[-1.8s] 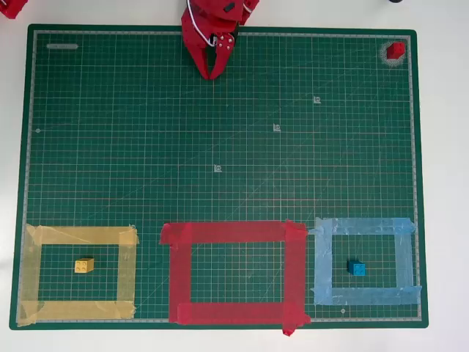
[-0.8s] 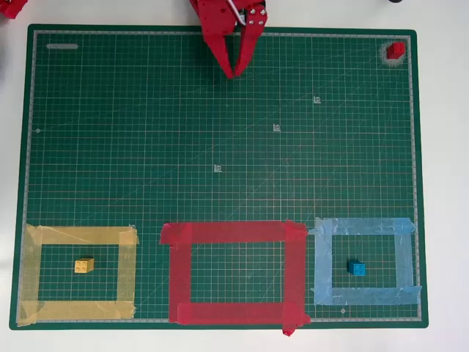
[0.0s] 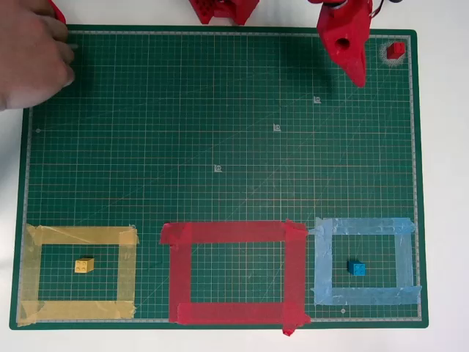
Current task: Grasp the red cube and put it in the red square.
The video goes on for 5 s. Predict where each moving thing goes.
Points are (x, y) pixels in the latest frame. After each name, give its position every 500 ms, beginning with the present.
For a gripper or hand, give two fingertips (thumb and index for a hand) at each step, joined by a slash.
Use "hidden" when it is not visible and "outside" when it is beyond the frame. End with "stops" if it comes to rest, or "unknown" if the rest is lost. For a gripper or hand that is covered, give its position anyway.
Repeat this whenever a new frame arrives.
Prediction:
red robot gripper: (362, 87)/(364, 81) (368, 58)/(370, 52) (375, 29)/(376, 23) (377, 35)/(379, 28) (377, 50)/(381, 41) (381, 53)/(385, 44) (385, 54)/(388, 43) (389, 55)/(392, 41) (392, 56)/(397, 35) (396, 56)/(402, 29) (396, 59)/(403, 32)
human hand: (33, 7)/(53, 15) (44, 5)/(65, 9) (55, 2)/(77, 4) (61, 1)/(83, 2) (66, 1)/(87, 2) (75, 3)/(95, 2) (84, 5)/(103, 3) (93, 6)/(113, 3) (102, 6)/(123, 2) (111, 6)/(133, 1) (118, 9)/(139, 5)

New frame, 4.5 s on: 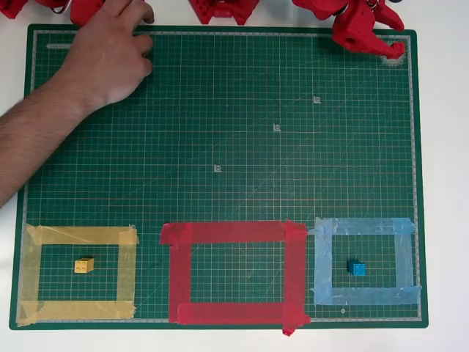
red cube: (396, 51) (396, 51) (396, 51) (396, 51) (399, 54) (430, 115) (338, 178) (246, 242) (230, 260) (231, 264) (232, 264)
red robot gripper: (396, 56)/(402, 29) (396, 59)/(403, 32) (396, 61)/(403, 35) (397, 62)/(404, 39) (399, 63)/(402, 50) (426, 124)/(435, 109) (332, 184)/(344, 175) (238, 244)/(253, 242) (223, 262)/(237, 262) (224, 266)/(239, 266) (224, 266)/(239, 266)
human hand: (111, 6)/(133, 1) (118, 9)/(139, 5) (124, 12)/(144, 8) (128, 14)/(147, 10) (125, 12)/(144, 9) (45, 110)/(67, 114) outside outside outside outside outside

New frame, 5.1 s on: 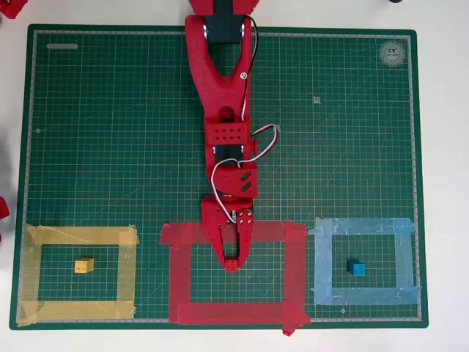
red robot gripper: (224, 265)/(239, 265) (225, 260)/(248, 261) (230, 224)/(262, 225) (230, 153)/(245, 153) (228, 106)/(233, 105) (222, 95)/(227, 95) (216, 84)/(221, 84) (214, 80)/(219, 80) stops

